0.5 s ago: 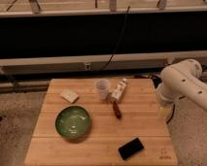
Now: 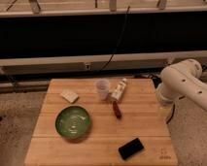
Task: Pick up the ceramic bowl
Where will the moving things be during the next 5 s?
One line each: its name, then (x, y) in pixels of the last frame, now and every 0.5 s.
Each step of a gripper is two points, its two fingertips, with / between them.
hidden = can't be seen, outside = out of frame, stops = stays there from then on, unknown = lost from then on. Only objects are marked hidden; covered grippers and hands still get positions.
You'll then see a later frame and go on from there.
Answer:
robot's right gripper: (159, 120)/(153, 97) (159, 120)/(153, 97) (159, 120)/(153, 97) (154, 121)/(147, 97) (150, 121)/(141, 98) (142, 123)/(130, 101) (133, 125)/(119, 104) (127, 128)/(112, 109) (120, 130)/(104, 113) (121, 130)/(104, 113) (121, 131)/(102, 116)

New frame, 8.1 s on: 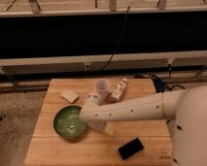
green ceramic bowl: (71, 122) (70, 122) (70, 122) (70, 122) (73, 122) (75, 121) (75, 119) (76, 119) (77, 119) (77, 119) (78, 120)
robot's right gripper: (110, 135)/(90, 127) (108, 130)/(87, 122) (102, 129)/(82, 122) (99, 132)/(80, 125) (92, 130)/(85, 128) (90, 128)/(89, 127) (90, 124)/(89, 124) (91, 122)/(89, 122) (91, 122)/(90, 122) stops

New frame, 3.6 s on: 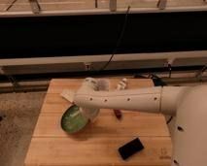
green ceramic bowl: (76, 119) (77, 119) (77, 119) (78, 120) (78, 121) (79, 122) (80, 122) (81, 123) (82, 124) (83, 124) (85, 125)
robot's right gripper: (91, 122)/(89, 122) (91, 122)/(90, 122) (92, 123)/(91, 122) (93, 123)/(91, 123) (93, 124)/(92, 123) (94, 124)/(92, 124) (95, 125)/(93, 124) (96, 125)/(94, 125) (97, 125)/(95, 125) (98, 126)/(96, 125) (99, 126)/(98, 126)

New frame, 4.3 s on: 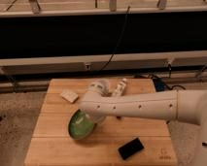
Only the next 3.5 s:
green ceramic bowl: (83, 124) (84, 125) (86, 126) (87, 126) (88, 127) (89, 128) stops
robot's right gripper: (97, 126)/(96, 125) (99, 126)/(97, 126) (100, 126)/(98, 126) (101, 127)/(100, 126) (102, 127)/(101, 126) (104, 127)/(102, 127) (104, 127)/(103, 127) (106, 127)/(104, 127)

